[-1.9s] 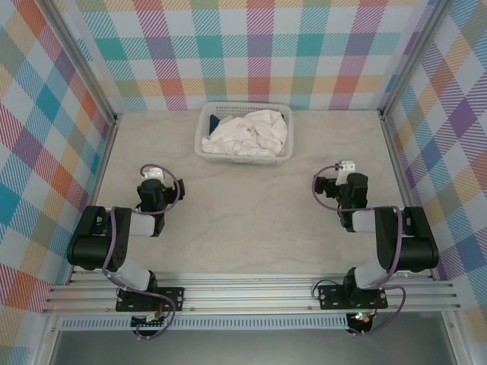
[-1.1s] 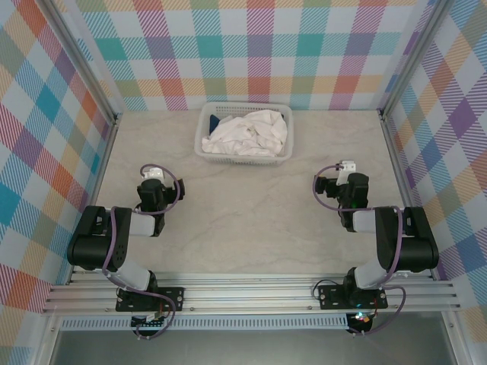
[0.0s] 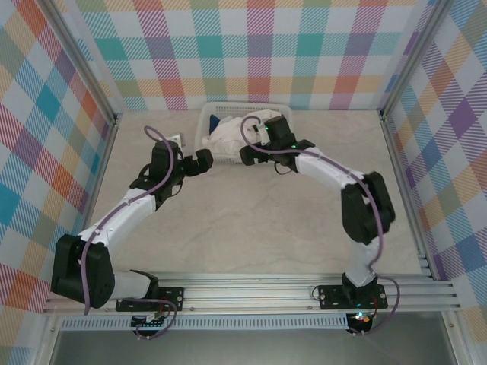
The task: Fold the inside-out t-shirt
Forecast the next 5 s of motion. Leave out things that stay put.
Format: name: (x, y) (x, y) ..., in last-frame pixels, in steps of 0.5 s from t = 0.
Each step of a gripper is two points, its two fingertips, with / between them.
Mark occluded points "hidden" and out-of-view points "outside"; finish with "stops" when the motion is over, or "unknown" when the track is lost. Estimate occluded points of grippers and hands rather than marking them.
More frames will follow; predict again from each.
white t-shirt: (247, 135) (244, 132) (245, 151) (247, 184) (237, 191) (234, 194) stops
white plastic laundry basket: (243, 133) (243, 133) (243, 133) (243, 133) (243, 133) (243, 133) (308, 133) (344, 131) (353, 127) (359, 126) (366, 128)
navy blue garment: (245, 136) (245, 136) (245, 136) (245, 136) (245, 136) (245, 136) (304, 136) (337, 134) (349, 130) (356, 129) (363, 132)
robot's left gripper: (183, 161)/(208, 155) (179, 170)/(203, 164) (167, 174)/(193, 167) (148, 176)/(174, 164) (155, 182)/(180, 171) (160, 183)/(184, 172) (160, 183)/(185, 173) (164, 185)/(189, 175) (165, 185)/(189, 175) (176, 187)/(200, 180) (178, 189)/(202, 182)
robot's right gripper: (246, 153)/(268, 146) (240, 140)/(241, 140) (261, 88)/(261, 88) (242, 149)/(243, 149) (263, 146)/(284, 143) (279, 136)/(297, 134) (351, 130)/(364, 131) (272, 141)/(291, 137) (292, 132)/(305, 129) (288, 140)/(304, 134) (324, 150)/(344, 137)

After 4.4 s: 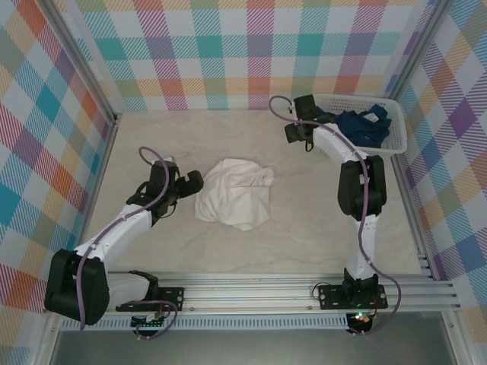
white t-shirt: (234, 194) (234, 194) (234, 194) (234, 194) (234, 194) (234, 194) (234, 194) (234, 194) (234, 194) (189, 196) (180, 206)
white plastic laundry basket: (358, 125) (364, 128) (371, 130) (377, 132) (371, 134) (364, 135) (370, 132) (376, 130) stops
navy blue garment: (355, 128) (361, 132) (368, 135) (374, 139) (369, 141) (363, 142) (368, 139) (373, 137) stops
robot's left gripper: (172, 186)/(197, 178) (178, 189)/(202, 182) (178, 190)/(202, 182) (180, 189)/(204, 182) (192, 191)/(212, 187) (186, 203)/(206, 197) (185, 204)/(206, 199) (188, 206)/(202, 202) (202, 205)/(203, 205) (182, 142)/(182, 142) (186, 154)/(186, 154)
robot's right gripper: (292, 134)/(307, 129) (314, 148)/(335, 137) (328, 142)/(333, 137) (335, 119)/(339, 118) (275, 147)/(292, 140) (255, 186)/(270, 177) (300, 145)/(315, 145) (275, 168)/(291, 164) (250, 191)/(251, 191) (258, 143)/(264, 138) (207, 241)/(218, 229)

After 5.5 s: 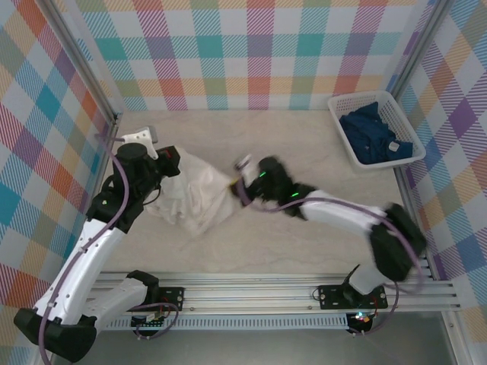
white t-shirt: (188, 190) (212, 178) (237, 166) (247, 194) (248, 193) (246, 193) (241, 187) (237, 163) (236, 159) (247, 168) (253, 172)
robot's left gripper: (173, 149)/(174, 148) (149, 123)/(149, 123) (175, 130)/(176, 129) (196, 167)/(215, 165) (254, 185)/(258, 186) (225, 152)/(225, 152) (191, 142)/(192, 142) (139, 103)/(139, 103) (124, 78)/(125, 78) (165, 99)/(180, 94) (197, 179)/(213, 173)
robot's right gripper: (228, 186)/(228, 186) (298, 113)/(298, 113) (287, 108)/(288, 108) (271, 179)/(286, 174) (272, 205)/(287, 204) (247, 214)/(262, 210) (261, 177)/(261, 177) (314, 102)/(314, 102) (314, 84)/(314, 84) (267, 73)/(282, 65) (291, 152)/(308, 148)

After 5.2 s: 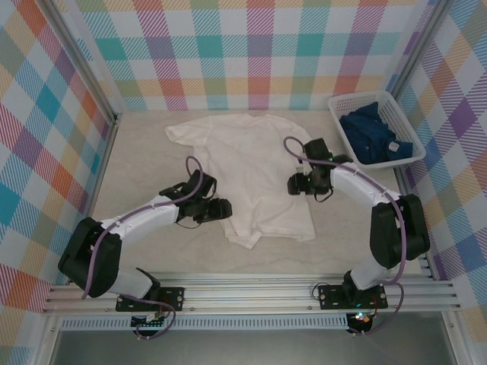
white t-shirt: (253, 172) (253, 172) (253, 172) (253, 172) (252, 171) (250, 167) (249, 166) (249, 164) (248, 163) (249, 159) (251, 158)
robot's left gripper: (213, 215)/(227, 212) (234, 224)/(249, 229) (245, 220)/(254, 231) (253, 218)/(255, 220) (255, 191)/(255, 191) (251, 184)/(251, 184) (245, 181)/(245, 181) (250, 171)/(251, 171) (248, 169)/(248, 170) (252, 152)/(252, 152) (252, 137)/(253, 137)
robot's right gripper: (292, 190)/(308, 189) (280, 209)/(296, 209) (286, 203)/(302, 204) (287, 202)/(303, 204) (273, 212)/(284, 206) (250, 219)/(253, 216) (256, 195)/(258, 194) (255, 192)/(258, 190) (252, 179)/(256, 177) (241, 165)/(249, 163) (246, 169)/(255, 168)

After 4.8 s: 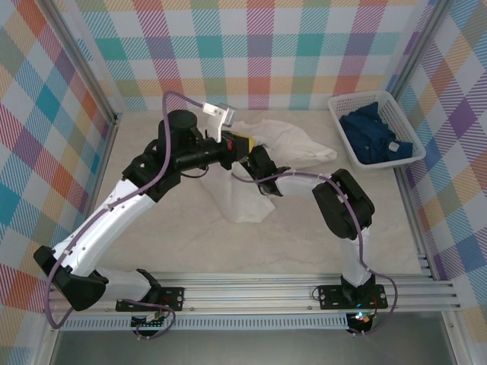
white t-shirt: (250, 158) (252, 157) (254, 156) (249, 158) (242, 159) (242, 166) (243, 165) (244, 161) stops
robot's left gripper: (253, 141)/(253, 141) (251, 150)/(252, 150) (249, 135)/(249, 135) (224, 129)/(224, 130) (188, 109)/(188, 109) (155, 121)/(155, 121) (148, 141)/(148, 141) (181, 164)/(181, 164) (185, 193)/(192, 190) (221, 161)/(235, 160) (189, 164)/(192, 163)
robot's right gripper: (244, 166)/(252, 164) (243, 168)/(252, 166) (239, 158)/(249, 154) (246, 160)/(262, 154) (257, 171)/(257, 171) (249, 171)/(249, 171) (249, 164)/(249, 164) (239, 99)/(239, 99) (255, 93)/(255, 93) (256, 105)/(256, 105) (289, 94)/(289, 94)

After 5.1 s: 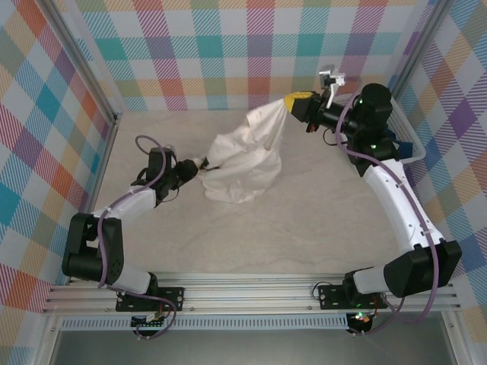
white t-shirt: (245, 158) (269, 177) (269, 177) (256, 173) (243, 169) (243, 177) (245, 188) (248, 199) (246, 196) (263, 144) (272, 152)
robot's left gripper: (187, 172)/(194, 167) (214, 173)/(230, 173) (251, 196)/(262, 200) (233, 152)/(233, 152) (202, 108)/(203, 108) (190, 112)/(191, 112) (216, 138)/(216, 138) (224, 186)/(224, 186) (215, 183)/(216, 182) (205, 106)/(205, 106) (200, 135)/(200, 135)
robot's right gripper: (287, 98)/(287, 98) (275, 131)/(275, 131) (276, 131)/(276, 131) (289, 116)/(289, 116) (298, 83)/(298, 83) (289, 86)/(289, 86) (296, 99)/(296, 99) (269, 177)/(280, 173) (272, 205)/(273, 205) (322, 97)/(322, 97) (306, 100)/(306, 100)

